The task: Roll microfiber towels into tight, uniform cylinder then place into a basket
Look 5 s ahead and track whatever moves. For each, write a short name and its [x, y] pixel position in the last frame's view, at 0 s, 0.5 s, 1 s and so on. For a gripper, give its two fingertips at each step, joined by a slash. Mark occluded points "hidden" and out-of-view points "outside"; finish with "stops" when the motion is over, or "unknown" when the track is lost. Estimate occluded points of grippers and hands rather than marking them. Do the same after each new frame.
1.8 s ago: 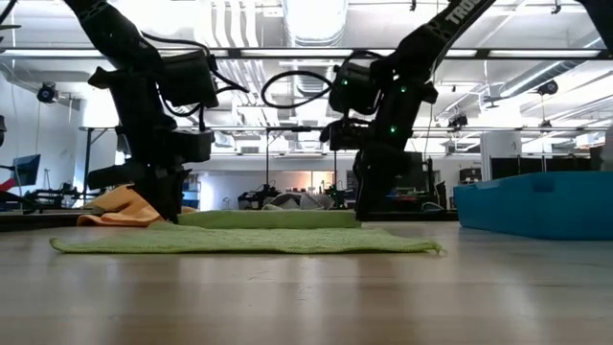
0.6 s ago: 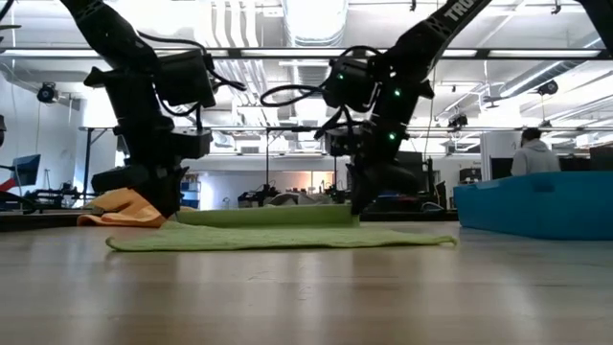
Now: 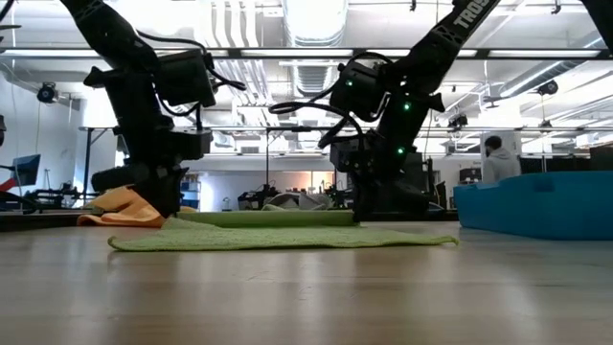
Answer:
green microfiber towel: [272, 233] [272, 235] [268, 236] [266, 236] [259, 236] [244, 236] [246, 236] [249, 237] [280, 234] [288, 233] [288, 233]
robot's left gripper: [173, 218]/[173, 218] [169, 229]/[168, 229] [168, 224]/[161, 227] [163, 226]/[156, 229] [161, 225]/[154, 228] [149, 169]/[141, 170] [188, 186]/[185, 185] [198, 230]/[197, 232] [214, 185]/[213, 182] [194, 222]/[194, 222] [194, 223]/[193, 223]
robot's right gripper: [355, 221]/[355, 221] [361, 230]/[356, 224] [367, 227]/[358, 219] [325, 183]/[323, 179] [252, 212]/[252, 212] [263, 230]/[263, 230] [277, 200]/[277, 200] [318, 222]/[318, 221] [333, 211]/[333, 210] [331, 199]/[331, 198] [355, 209]/[350, 207]

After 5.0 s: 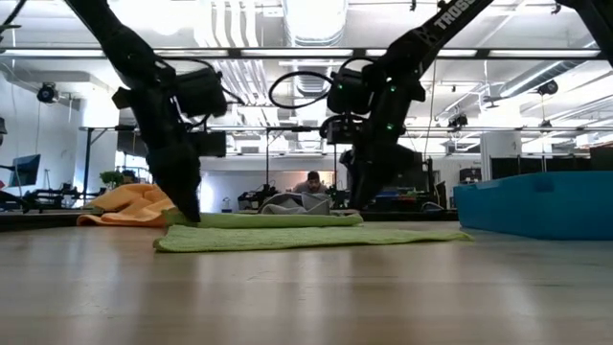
green microfiber towel: [288, 233] [288, 233] [289, 233] [290, 233] [287, 233] [291, 232] [290, 237] [287, 255] [284, 248] [295, 250] [295, 249]
robot's left gripper: [197, 221]/[196, 221] [188, 216]/[182, 218] [174, 217]/[163, 221] [186, 215]/[183, 217] [180, 220]/[180, 220] [177, 222]/[177, 222] [186, 218]/[186, 219] [181, 214]/[181, 214] [184, 216]/[184, 216] [202, 214]/[202, 214] [206, 213]/[206, 213]
robot's right gripper: [357, 210]/[351, 208] [358, 224]/[351, 220] [355, 223]/[348, 219] [354, 212]/[349, 208] [347, 218]/[343, 213] [344, 224]/[342, 219] [364, 226]/[363, 226] [385, 203]/[385, 203] [387, 215]/[387, 215] [391, 214]/[390, 215] [404, 204]/[394, 208]

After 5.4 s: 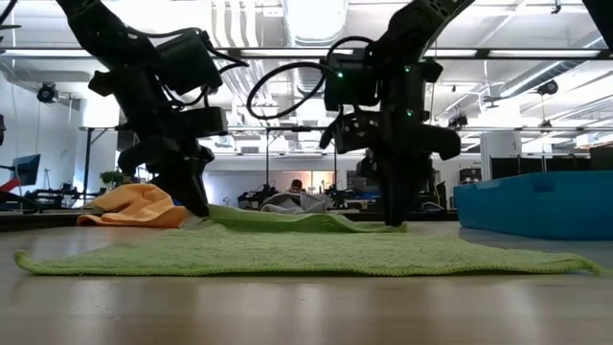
green microfiber towel: [295, 249] [301, 247] [301, 248] [304, 249] [308, 249] [313, 246] [320, 243] [325, 239] [326, 238] [330, 238] [342, 240]
robot's right gripper: [395, 225]/[390, 226] [397, 213]/[396, 213] [404, 222]/[403, 222] [405, 231]/[404, 231] [413, 219]/[407, 219] [409, 231]/[404, 233] [402, 230]/[399, 231] [392, 224]/[392, 224] [387, 228]/[386, 228] [391, 230]/[390, 228] [396, 228]/[390, 222]

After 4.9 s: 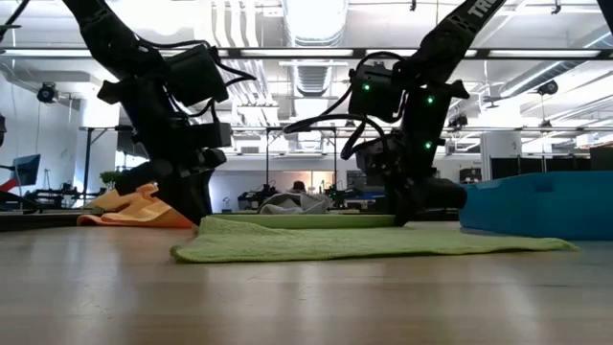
green microfiber towel: [343, 241] [339, 240] [338, 239] [337, 239] [337, 239] [337, 239] [338, 239] [338, 239] [339, 239] [339, 234] [339, 226]
robot's left gripper: [207, 222]/[205, 224] [214, 217]/[210, 220] [207, 212]/[200, 215] [217, 199]/[216, 198] [220, 229]/[222, 227] [223, 222]/[223, 222] [243, 190]/[244, 189] [250, 229]/[253, 228] [250, 212]/[254, 208] [246, 233]/[250, 229] [248, 215]/[248, 215]
robot's right gripper: [398, 230]/[391, 224] [396, 225]/[390, 219] [394, 213]/[385, 207] [382, 213]/[379, 214] [383, 224]/[379, 225] [338, 205]/[338, 208] [347, 224]/[346, 226] [350, 228]/[348, 229] [350, 229]/[349, 229] [350, 230]/[349, 230] [347, 216]/[347, 216]

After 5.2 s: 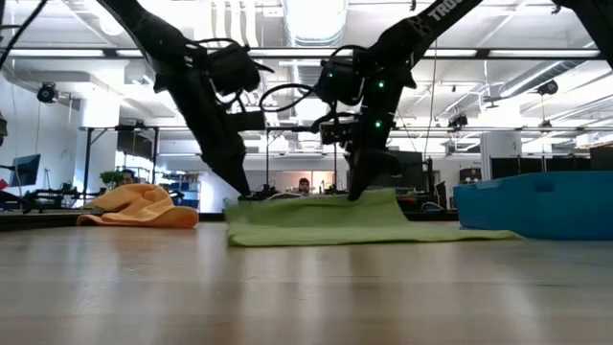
robot's left gripper: [246, 192]/[246, 192] [255, 190]/[255, 190] [276, 206]/[276, 205] [278, 202]/[277, 199] [274, 215]/[273, 213] [272, 211]/[272, 211] [273, 202]/[273, 202] [272, 202]/[272, 202] [266, 205]/[266, 205] stops
robot's right gripper: [350, 200]/[350, 200] [359, 210]/[359, 210] [357, 209]/[357, 209] [360, 208]/[360, 208] [361, 208]/[361, 208] [364, 208]/[364, 208] [369, 210]/[367, 208] [376, 220]/[374, 219] [377, 215]/[377, 215] [385, 227]/[385, 227] [386, 227]/[385, 227]

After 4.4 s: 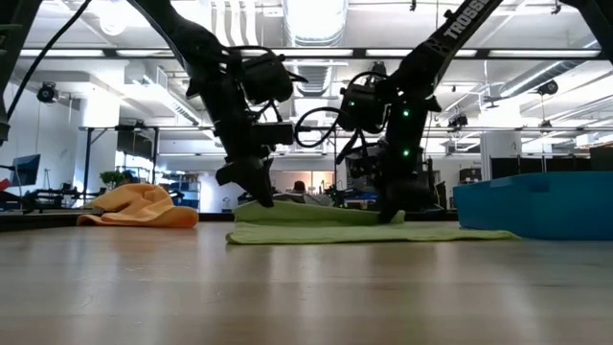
green microfiber towel: [343, 225] [341, 227] [338, 228] [338, 230] [338, 232] [336, 231] [337, 231] [336, 231] [333, 230] [323, 229] [319, 229]
robot's left gripper: [267, 204]/[267, 204] [267, 210]/[267, 210] [266, 208]/[266, 208] [265, 215]/[265, 215] [261, 223]/[261, 224] [265, 215]/[261, 222] [261, 209]/[256, 216] [248, 219]/[244, 226] [244, 222]/[244, 223] [248, 208]/[248, 208] [249, 210]/[246, 213]
robot's right gripper: [383, 225]/[383, 225] [388, 228]/[388, 228] [386, 222]/[386, 222] [388, 227]/[388, 227] [389, 231]/[387, 227] [390, 230]/[388, 225] [395, 230]/[392, 226] [394, 230]/[391, 226] [392, 229]/[390, 225] [396, 228]/[393, 223] [400, 231]/[397, 227]

